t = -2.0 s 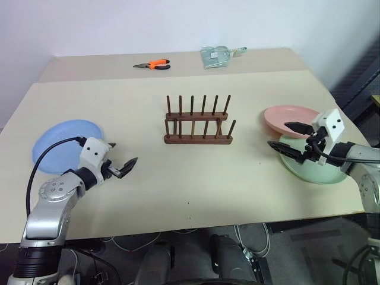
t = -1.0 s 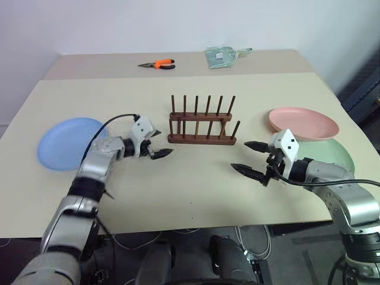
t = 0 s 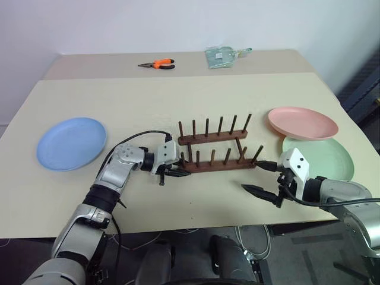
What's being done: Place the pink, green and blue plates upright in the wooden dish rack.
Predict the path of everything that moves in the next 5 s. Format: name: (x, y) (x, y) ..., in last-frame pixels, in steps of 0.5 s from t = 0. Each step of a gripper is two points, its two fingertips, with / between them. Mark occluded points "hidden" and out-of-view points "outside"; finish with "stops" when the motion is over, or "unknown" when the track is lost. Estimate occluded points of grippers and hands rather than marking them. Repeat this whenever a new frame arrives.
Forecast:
wooden dish rack: (217, 148) (216, 151) (215, 147) (211, 136) (207, 126) stops
pink plate: (300, 122) (300, 122) (300, 122) (300, 122) (300, 122) (302, 121) (304, 119) (268, 50) (250, 63) (248, 82) (242, 103)
left gripper: (191, 173)/(185, 166) (184, 181)/(182, 168) (177, 180)/(176, 175) (185, 166)/(182, 162) (192, 153)/(188, 149) (199, 155)/(195, 151) (208, 159)/(205, 153) (195, 157)/(192, 152) (194, 156)/(191, 151) (200, 159)/(197, 153) (204, 162)/(201, 156)
right gripper: (241, 185)/(252, 162) (243, 185)/(250, 171) (244, 177)/(246, 174) (239, 161)/(241, 158) (235, 145)/(237, 142) (262, 140)/(264, 135) (297, 132)/(299, 127) (265, 77)/(270, 74) (246, 69)/(251, 67) (275, 91)/(288, 86) (307, 116)/(331, 108)

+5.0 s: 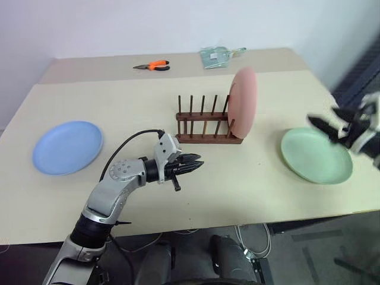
green plate: (317, 156) (318, 157) (332, 64) (286, 40) (234, 82) (214, 101) (208, 102) (213, 102) stops
blue plate: (68, 147) (68, 147) (68, 147) (68, 147) (68, 147) (68, 147) (61, 151) (64, 148) (112, 76) (144, 50) (160, 32)
left gripper: (204, 162)/(201, 156) (208, 164)/(205, 158) (204, 167)/(201, 161) (196, 163)/(192, 157) (188, 159)/(184, 153) (183, 157)/(180, 151) (21, 134)/(6, 131) (55, 167)/(52, 162) (82, 87)/(78, 84) (78, 69)/(68, 70) (53, 69)/(34, 73)
right gripper: (307, 116)/(331, 108) (274, 170)/(291, 159) (305, 80)/(311, 76) (270, 35)/(283, 33) (226, 56)/(236, 54) (214, 49)/(232, 49) (189, 74)/(212, 40) (173, 96)/(192, 61) (172, 107)/(186, 69) (162, 97)/(170, 71) (155, 74)/(164, 64)

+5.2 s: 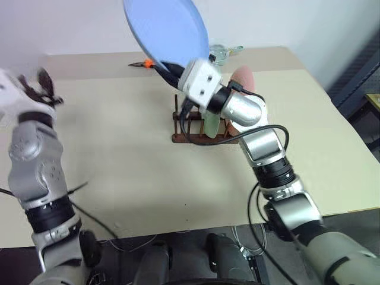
green plate: (213, 102) (213, 102) (213, 102) (213, 102) (218, 103) (227, 103) (227, 103) (223, 103) (215, 102) stops
blue plate: (167, 25) (168, 44) (178, 75) (180, 91) (187, 96) (201, 105) (201, 105) (200, 104) (198, 104) (197, 104) (195, 103)
left gripper: (43, 68)/(21, 75) (105, 117)/(87, 115) (138, 144)/(125, 139) (157, 159)/(146, 152) (164, 158)/(152, 151) (170, 161)/(160, 153) (174, 168)/(165, 158) (180, 168)/(171, 158) (183, 169)/(173, 159) stops
right gripper: (153, 65)/(161, 61) (155, 56)/(168, 52) (169, 68)/(179, 67) (172, 69)/(185, 59) (210, 64)/(228, 45) (262, 91)/(274, 81) (241, 124)/(243, 121) (232, 120)/(234, 117) (237, 121)/(239, 117) (220, 121)/(221, 117) (202, 122)/(204, 118)

